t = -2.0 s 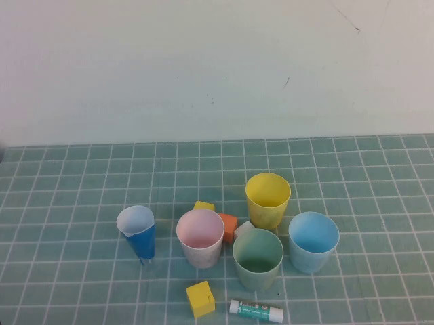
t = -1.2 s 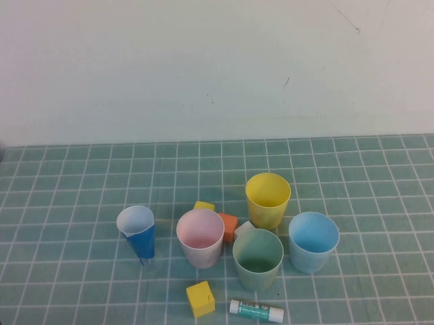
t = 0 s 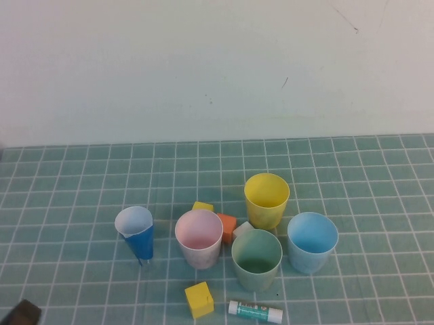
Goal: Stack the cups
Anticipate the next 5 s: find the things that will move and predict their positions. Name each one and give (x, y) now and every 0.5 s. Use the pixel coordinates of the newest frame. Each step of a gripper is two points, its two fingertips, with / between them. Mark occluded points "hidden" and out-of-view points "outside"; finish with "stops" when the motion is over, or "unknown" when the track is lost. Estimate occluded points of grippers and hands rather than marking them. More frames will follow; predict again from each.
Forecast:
pink cup: (201, 238) (201, 238) (201, 238) (201, 238) (201, 238) (201, 239) (213, 208) (241, 207) (266, 238) (260, 247) (259, 250)
robot's left gripper: (31, 308)/(31, 308) (69, 242)/(69, 242) (138, 199)/(138, 199) (195, 195)/(200, 199) (182, 204)/(205, 219) (187, 221)/(207, 232) (200, 200)/(200, 200) (235, 188)/(235, 188) (250, 212)/(250, 212) (245, 225)/(248, 227) (235, 196)/(238, 199)

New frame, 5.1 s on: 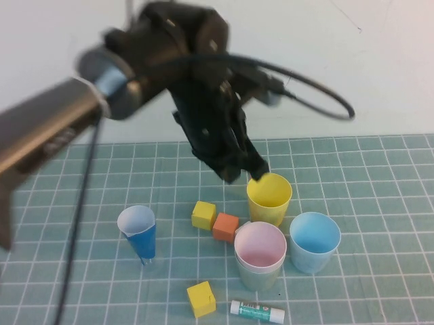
yellow cup: (268, 200) (268, 200) (268, 200) (268, 200) (268, 200) (266, 190) (290, 195) (321, 215) (314, 229) (315, 229) (313, 203)
light blue cup: (313, 242) (313, 242) (313, 242) (313, 242) (313, 242) (313, 242) (313, 242) (313, 242) (313, 242) (313, 237) (310, 210)
robot's left gripper: (232, 178)/(234, 179) (170, 187)/(170, 187) (67, 292)/(67, 292) (57, 307)/(58, 307) outside outside (43, 317)/(43, 317) (49, 294)/(50, 295) (50, 294)/(50, 294) (50, 294)/(50, 294) (58, 299)/(58, 300)
robot's right gripper: outside outside (431, 194)/(431, 194) (331, 163)/(333, 161) (269, 173)/(289, 156) (274, 189)/(276, 187) (290, 83)/(291, 82) (330, 197)/(330, 197) (321, 202)/(328, 195) (318, 218)/(334, 204) (329, 233)/(331, 230)

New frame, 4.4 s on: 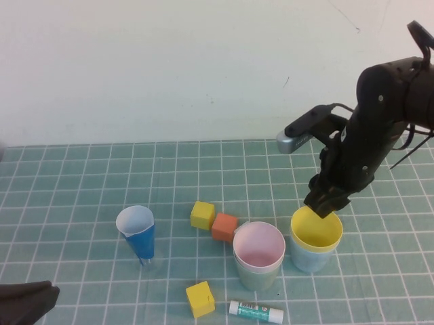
yellow cup: (315, 234) (313, 208) (312, 182) (285, 204) (263, 231) (260, 240) stops
light blue cup: (313, 242) (310, 216) (307, 189) (282, 213) (262, 239) (260, 247) stops
robot's left gripper: (50, 294)/(50, 294) (57, 299)/(57, 299) (58, 300)/(58, 300) (55, 312)/(55, 312) (52, 314)/(52, 315) (37, 320)/(37, 320) (21, 312)/(22, 312) (21, 310)/(22, 310) (21, 310)/(22, 310) (21, 314)/(21, 314) (21, 315)/(21, 315)
robot's right gripper: (319, 210)/(333, 197) (326, 242)/(335, 235) (329, 169)/(331, 167) (282, 203)/(284, 202) (278, 203)/(282, 198) (325, 141)/(325, 141) outside outside outside outside outside

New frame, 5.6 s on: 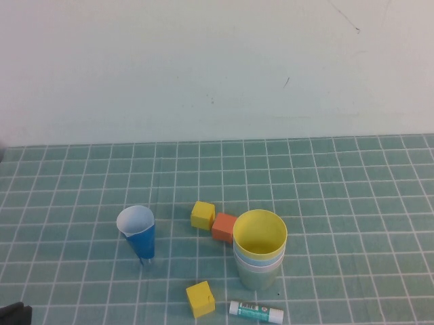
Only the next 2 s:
robot's left gripper: (21, 315)/(21, 315) (22, 320)/(23, 320) outside outside outside

